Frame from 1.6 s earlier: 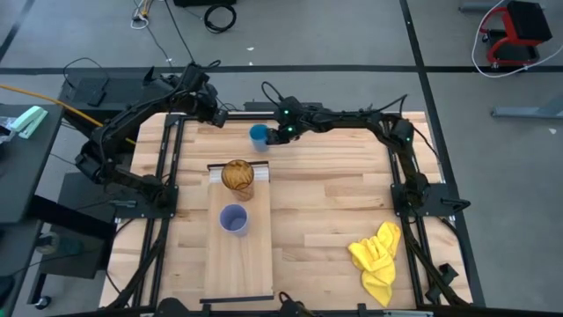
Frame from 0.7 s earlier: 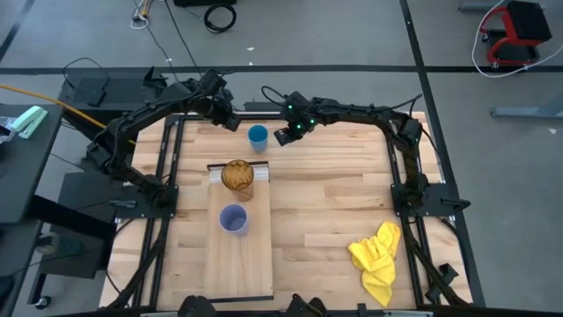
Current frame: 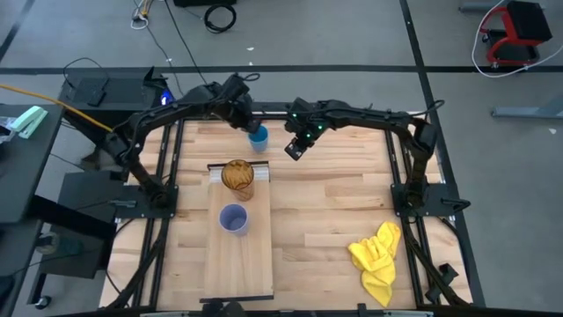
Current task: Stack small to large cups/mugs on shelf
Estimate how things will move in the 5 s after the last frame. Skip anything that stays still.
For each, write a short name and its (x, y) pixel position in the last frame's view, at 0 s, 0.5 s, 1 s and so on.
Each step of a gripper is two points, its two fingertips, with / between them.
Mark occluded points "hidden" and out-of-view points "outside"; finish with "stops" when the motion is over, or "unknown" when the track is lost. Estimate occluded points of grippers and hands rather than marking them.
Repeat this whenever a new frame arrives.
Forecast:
robot's left gripper: (251, 127)/(255, 129) (250, 126)/(255, 128) (249, 130)/(254, 132) (267, 131)/(271, 132) (282, 135)/(285, 136) (273, 137)/(275, 137) (279, 128)/(283, 128) (270, 132)/(277, 132) (267, 136)/(275, 135) stops
robot's right gripper: (292, 151)/(293, 150) (303, 150)/(304, 150) (310, 153)/(310, 152) (321, 159)/(322, 158) (332, 160)/(333, 159) (333, 163)/(333, 163) (334, 170)/(334, 168) (332, 171)/(333, 167) stops

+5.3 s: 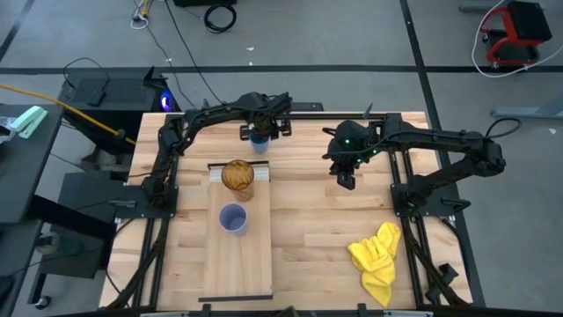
blue plastic cup: (259, 140) (259, 140) (254, 130) (249, 120) (241, 112) (243, 115) (244, 114) (225, 151) (198, 212) (196, 247) (208, 268)
robot's left gripper: (267, 139)/(271, 139) (269, 138)/(270, 138) (272, 123)/(273, 123) (259, 122)/(260, 122) (249, 109)/(249, 109) (247, 114)/(248, 114) (245, 111)/(245, 111) (215, 147)/(215, 148) (184, 212)/(184, 212) (181, 254)/(181, 254) (209, 270)/(209, 270)
robot's right gripper: (330, 174)/(330, 170) (330, 174)/(330, 170) (329, 174)/(329, 170) (329, 174)/(329, 170) (329, 174)/(330, 170) (328, 174)/(329, 169) (332, 176)/(333, 172) (333, 183)/(335, 180) (330, 186)/(333, 183) stops

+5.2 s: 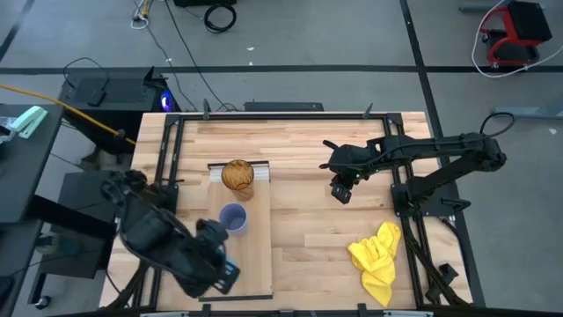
blue plastic cup: (221, 269) (228, 269) (236, 268) (239, 268) (240, 268) (241, 268) stops
robot's left gripper: (223, 271)/(223, 271) (236, 268)/(236, 268) (233, 267)/(233, 267) (235, 265)/(235, 265) (235, 264)/(236, 265) (238, 266)/(240, 267) (237, 266)/(242, 269) (239, 264)/(244, 267) (241, 266)/(249, 271) (249, 273)/(258, 280) (219, 259)/(228, 264)
robot's right gripper: (330, 185)/(332, 182) (330, 181)/(331, 176) (326, 180)/(327, 176) (325, 178)/(326, 174) (325, 177)/(326, 173) (325, 176)/(326, 172) (325, 176)/(326, 172) (325, 176)/(326, 172) (325, 176)/(326, 172) (325, 181)/(326, 177) (314, 221)/(313, 216)

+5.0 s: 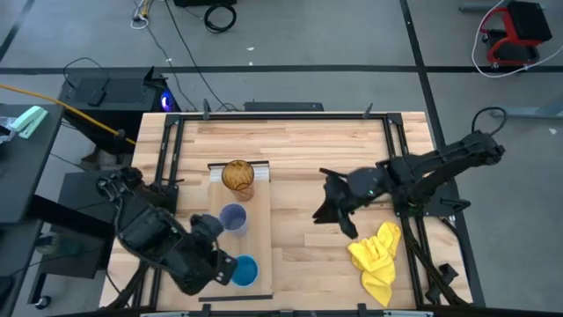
robot's left gripper: (219, 259)/(228, 264) (207, 270)/(213, 276) (194, 279)/(199, 283) (212, 276)/(215, 278) (215, 276)/(217, 277) (215, 275)/(216, 276) (207, 266)/(208, 267) (207, 265)/(207, 265) (207, 265)/(208, 265) (207, 265)/(207, 265) (206, 260)/(207, 261)
robot's right gripper: (314, 221)/(313, 216) (290, 243)/(289, 237) (276, 257)/(276, 257) (270, 266)/(270, 266) (258, 276)/(258, 276) (253, 270)/(253, 270) (259, 232)/(259, 231) (254, 191)/(254, 191) (251, 183)/(251, 183) (254, 182)/(255, 182) (278, 172)/(278, 171)

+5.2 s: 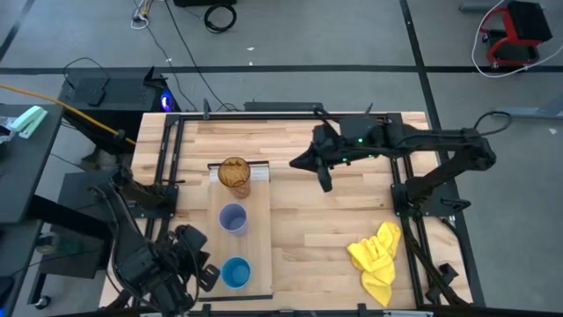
robot's left gripper: (208, 255)/(209, 255) (212, 230)/(212, 231) (204, 201)/(204, 202) (202, 192)/(203, 194) (182, 176)/(183, 177) (172, 174)/(173, 175) (167, 218)/(166, 221) (123, 228)/(120, 231) (134, 173)/(133, 175) (134, 139)/(133, 141) (144, 170)/(143, 173)
robot's right gripper: (289, 165)/(289, 164) (301, 162)/(301, 161) (323, 157)/(323, 157) (347, 153)/(347, 152) (375, 157)/(375, 156) (402, 172)/(401, 171) (396, 172)/(396, 172) (429, 174)/(428, 174) (480, 145)/(479, 144) (474, 129)/(473, 128) (420, 165)/(419, 165)

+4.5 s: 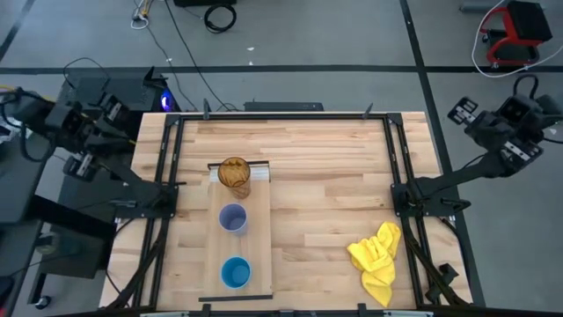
robot's left gripper: (133, 140)/(132, 142) (143, 169)/(141, 171) (147, 173)/(146, 174) (147, 167)/(146, 169) (146, 164)/(144, 166) (165, 182)/(164, 184) (182, 196)/(181, 197) (191, 202)/(190, 204) (197, 210)/(196, 212) (201, 214)/(200, 216) (205, 219)/(205, 220)
robot's right gripper: (474, 131)/(473, 130) (425, 162)/(424, 162) (411, 174)/(410, 174) (424, 157)/(423, 156) (419, 153)/(419, 152) (391, 162)/(390, 161) (380, 168)/(379, 167) (369, 173)/(369, 172) (369, 173)/(368, 172) (362, 175)/(361, 174) (349, 189)/(348, 189)

